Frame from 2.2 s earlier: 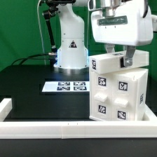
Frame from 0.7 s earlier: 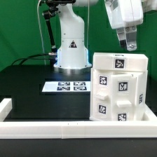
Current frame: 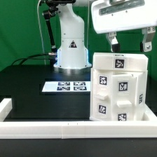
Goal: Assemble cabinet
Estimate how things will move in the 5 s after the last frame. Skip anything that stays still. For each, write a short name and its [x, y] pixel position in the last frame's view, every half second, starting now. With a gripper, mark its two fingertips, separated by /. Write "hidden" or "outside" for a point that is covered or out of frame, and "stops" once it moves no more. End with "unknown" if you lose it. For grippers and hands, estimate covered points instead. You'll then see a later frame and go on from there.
gripper: [117, 52]/[144, 51] [113, 52]/[149, 49] [111, 53]/[147, 48] [112, 53]/[139, 48] [117, 56]/[129, 50] [116, 61]/[122, 55] [117, 64]/[123, 59] [117, 63]/[122, 59] [112, 63]/[125, 60] [109, 63]/[129, 60] [107, 62]/[131, 61]

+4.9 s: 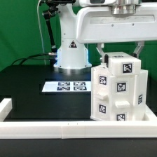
white cabinet top: [121, 64] [118, 64] [118, 64] [119, 64] [121, 64] [121, 64] [120, 64] stops
gripper: [107, 62]/[131, 61] [106, 62]/[131, 62] [108, 61]/[129, 63] [110, 60]/[126, 64] [115, 59]/[122, 64] [119, 59]/[120, 63] [122, 49]/[126, 53] [122, 48]/[130, 51] [114, 51]/[142, 52] [111, 51]/[145, 50] [109, 52]/[144, 49]

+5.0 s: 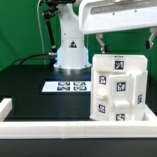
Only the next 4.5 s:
white cabinet top: [120, 64] [120, 64] [120, 64] [120, 64] [120, 64] [119, 63] [118, 64] [121, 63] [122, 63] [123, 64]
gripper: [109, 52]/[144, 49] [111, 53]/[139, 49] [115, 55]/[132, 51] [116, 60]/[124, 55] [115, 66]/[123, 60] [115, 67]/[121, 62] [113, 67]/[122, 63] [110, 66]/[127, 63] [108, 65]/[131, 64] [105, 65]/[135, 65]

